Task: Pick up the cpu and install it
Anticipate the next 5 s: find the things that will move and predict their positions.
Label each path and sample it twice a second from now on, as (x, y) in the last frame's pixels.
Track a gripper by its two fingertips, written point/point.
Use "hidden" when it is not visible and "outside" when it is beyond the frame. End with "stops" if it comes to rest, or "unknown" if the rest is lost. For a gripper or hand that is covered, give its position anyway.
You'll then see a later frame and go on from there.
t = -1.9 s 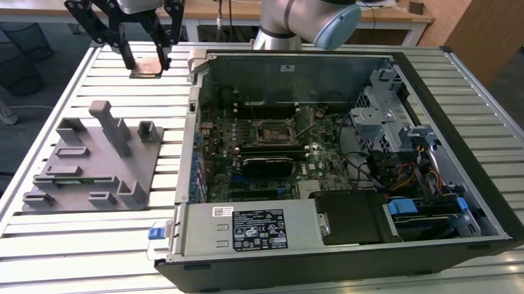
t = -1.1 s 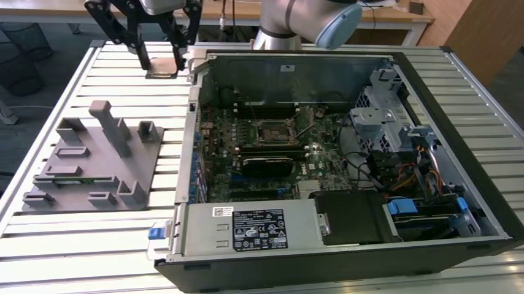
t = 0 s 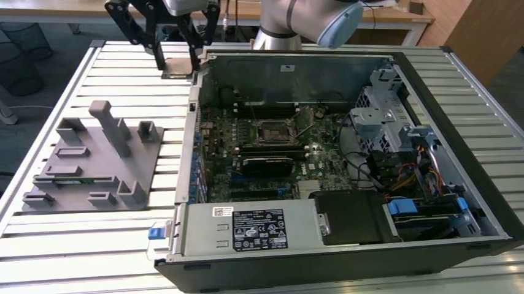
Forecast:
square silver CPU: (178, 69) (182, 69) (191, 69) (201, 69) (212, 70) (223, 70) (234, 71) (245, 71) (255, 71) (263, 71) (270, 71)
gripper: (196, 82)/(169, 82) (201, 82)/(173, 83) (209, 82)/(182, 83) (220, 82)/(192, 83) (228, 82)/(201, 83) (239, 82)/(213, 83) (253, 82)/(226, 83) (261, 82)/(236, 82) (269, 82)/(243, 82) (276, 82)/(251, 82) (282, 82)/(257, 82)

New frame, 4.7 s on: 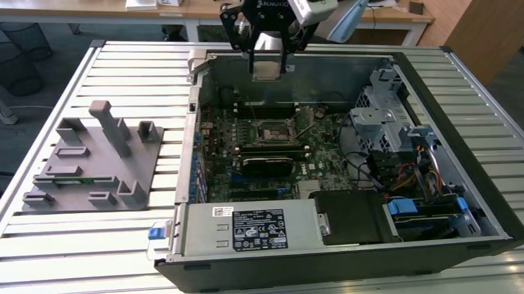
square silver CPU: (266, 71) (272, 71) (279, 72) stops
gripper: (279, 82)/(253, 82) (285, 81)/(260, 82) (290, 81)/(265, 82) (291, 81)/(267, 82) (292, 82)/(267, 82) (292, 82)/(267, 82) (292, 83)/(267, 82) stops

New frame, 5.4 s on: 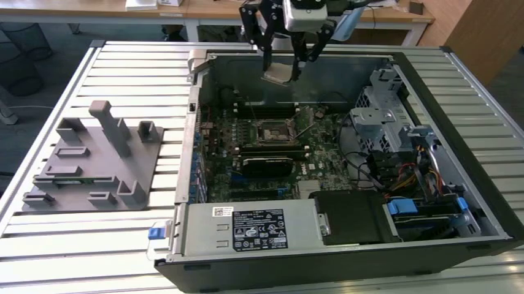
gripper: (291, 87)/(268, 80) (291, 88)/(268, 80) (290, 89)/(269, 80) (290, 90)/(269, 80) (289, 91)/(270, 80) (289, 92)/(270, 81) (288, 94)/(271, 81) (287, 95)/(272, 82) stops

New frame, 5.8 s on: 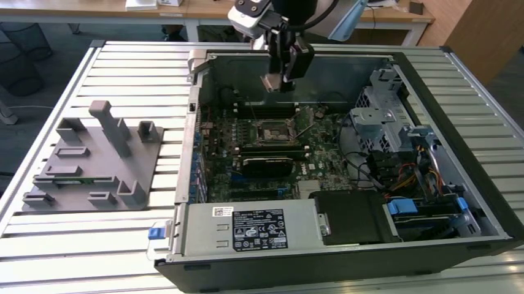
square silver CPU: (276, 82) (276, 83) (276, 84) (277, 85) (277, 86) (278, 88) (278, 91) (277, 93) (277, 95) stops
gripper: (284, 100)/(275, 85) (283, 102)/(275, 86) (282, 103)/(276, 88) (282, 103)/(276, 88) (283, 104)/(278, 89) (283, 106)/(278, 91) (282, 109)/(278, 93) (282, 110)/(278, 95) (282, 112)/(278, 96) stops

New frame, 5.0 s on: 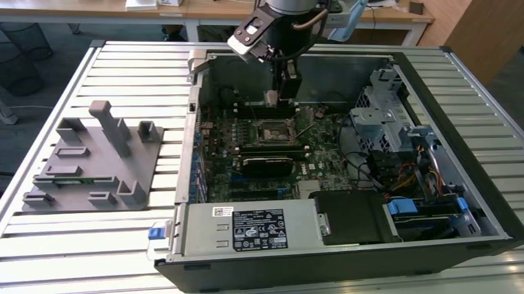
square silver CPU: (277, 99) (277, 101) (276, 103) (276, 105) (276, 107) (276, 109) (276, 111) (275, 114) (275, 116) stops
gripper: (281, 115)/(277, 100) (280, 116)/(276, 101) (280, 119)/(276, 104) (279, 122)/(276, 107) (280, 123)/(276, 108) (280, 125)/(276, 110) (279, 128)/(276, 113) (279, 130)/(276, 116) (279, 132)/(276, 118) stops

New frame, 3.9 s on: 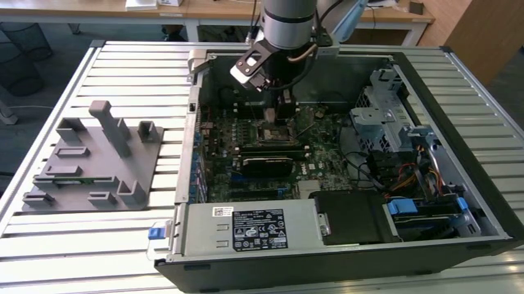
square silver CPU: (275, 115) (275, 117) (275, 118) (275, 120) (275, 122) (275, 123) (275, 125) (275, 126) stops
gripper: (279, 132)/(276, 117) (279, 133)/(276, 119) (279, 135)/(275, 120) (278, 136)/(275, 121) (278, 137)/(275, 123) (278, 139)/(275, 124) (278, 140)/(275, 126) (278, 142)/(275, 127) stops

